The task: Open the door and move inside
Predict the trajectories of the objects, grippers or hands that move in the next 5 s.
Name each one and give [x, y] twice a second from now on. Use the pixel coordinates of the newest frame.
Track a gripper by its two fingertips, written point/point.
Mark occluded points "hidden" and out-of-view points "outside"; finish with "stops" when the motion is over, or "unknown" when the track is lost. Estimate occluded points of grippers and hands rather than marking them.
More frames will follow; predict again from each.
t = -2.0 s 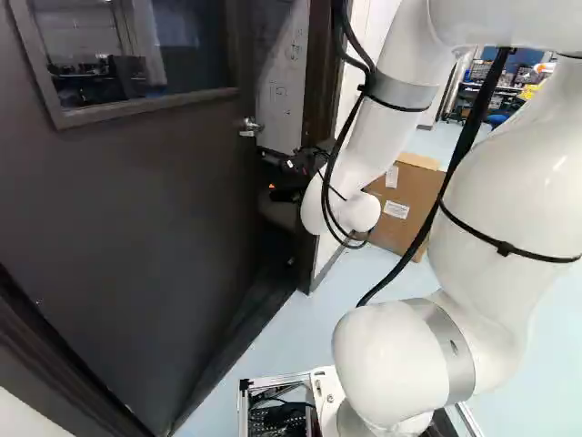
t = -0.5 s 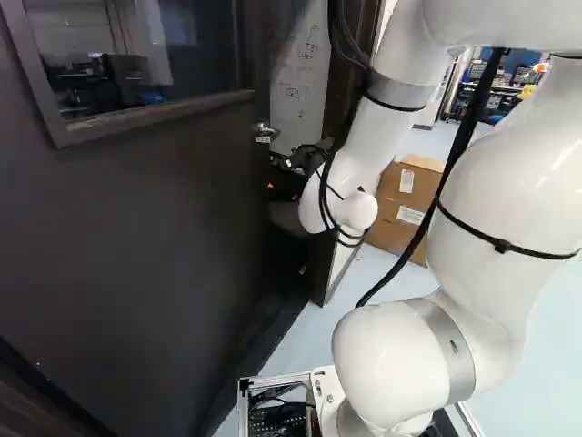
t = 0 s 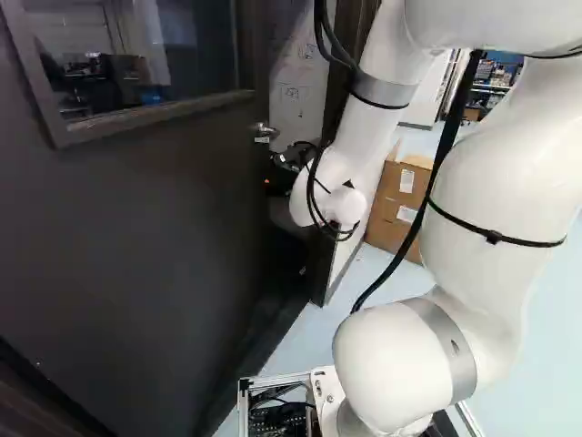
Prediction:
dark door with window and silver handle: [138, 208] [138, 208] [138, 208] [138, 208] [138, 208] [137, 206] [133, 205] [127, 203] [119, 202] [109, 202] [100, 203]
robot's right gripper: [266, 179]/[299, 166] [263, 180]/[296, 168] [259, 182]/[293, 173] [255, 185]/[290, 178] [247, 186]/[283, 180] [234, 188]/[270, 181] [219, 191]/[256, 182] [203, 193]/[241, 183] [185, 194]/[224, 183] [166, 197]/[206, 183] [145, 203]/[186, 186]

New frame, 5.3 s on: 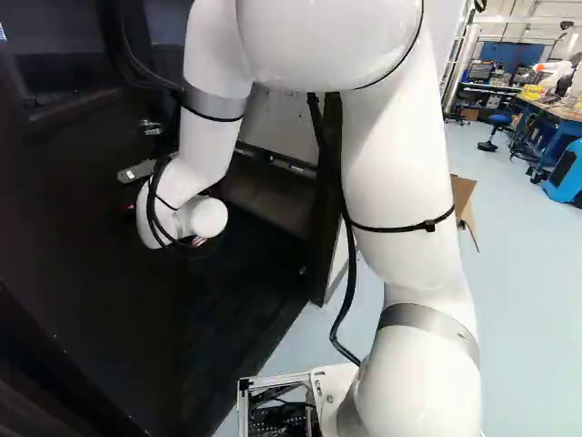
dark door with window and silver handle: [95, 204] [83, 207] [73, 211] [64, 218] [54, 229] [43, 248] [33, 266] [26, 281] [23, 287] stops
robot's right gripper: [131, 207]/[173, 188] [109, 216]/[153, 192] [92, 226]/[137, 197] [77, 236]/[122, 202] [61, 246]/[106, 206] [46, 252]/[92, 208] [32, 258]/[78, 211] [32, 258]/[78, 210] [54, 248]/[100, 205] [87, 236]/[132, 199] [118, 225]/[162, 194]

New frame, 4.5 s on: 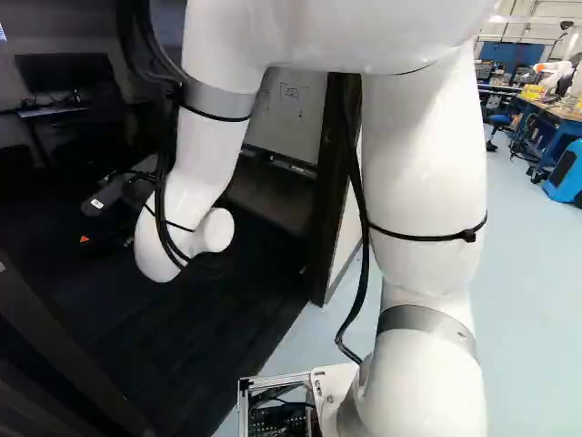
robot's right gripper: [87, 236]/[132, 199] [118, 225]/[162, 194] [147, 215]/[189, 190] [173, 207]/[214, 187] [196, 201]/[236, 185] [216, 197]/[256, 183] [233, 194]/[272, 183] [249, 191]/[287, 182] [264, 188]/[302, 180] [279, 186]/[316, 181] [293, 185]/[331, 181]

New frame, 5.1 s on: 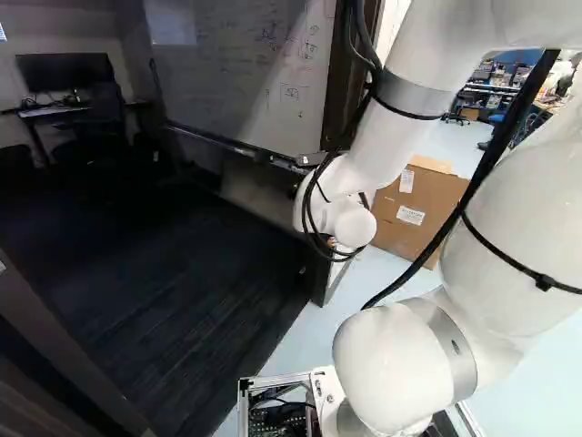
dark door with window and silver handle: [23, 287] [23, 287] [23, 287] [23, 287] [22, 287] [27, 278] [39, 259] [53, 239] [68, 221] [85, 205] [102, 196]
robot's right gripper: [296, 185]/[334, 181] [311, 184]/[349, 183] stops

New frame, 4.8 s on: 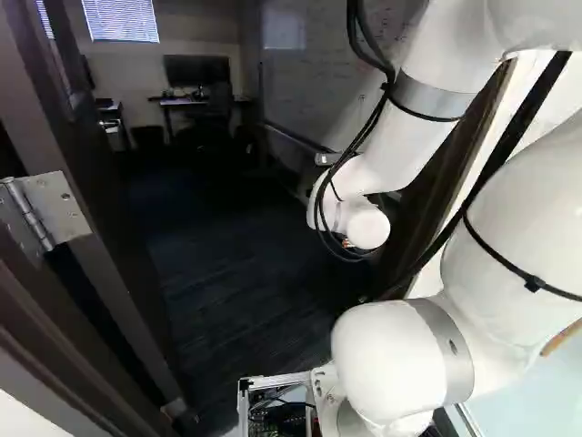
dark door with window and silver handle: [96, 198] [112, 191] [125, 186] [135, 185] [141, 185] [131, 190] [116, 199] [103, 211] [97, 219] [90, 227] [82, 237]

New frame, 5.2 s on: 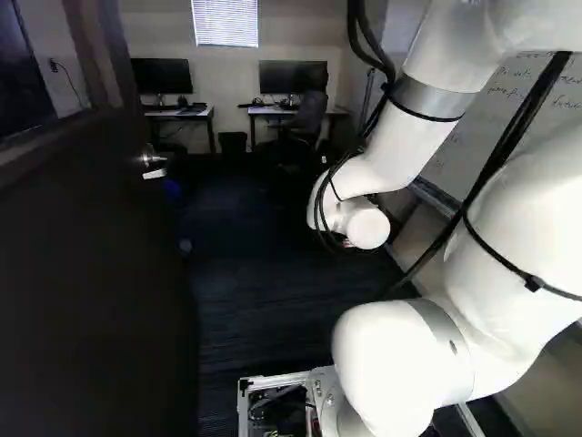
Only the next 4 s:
dark door with window and silver handle: [78, 242] [68, 257] [55, 275] [43, 298] [30, 323] [22, 339] stops

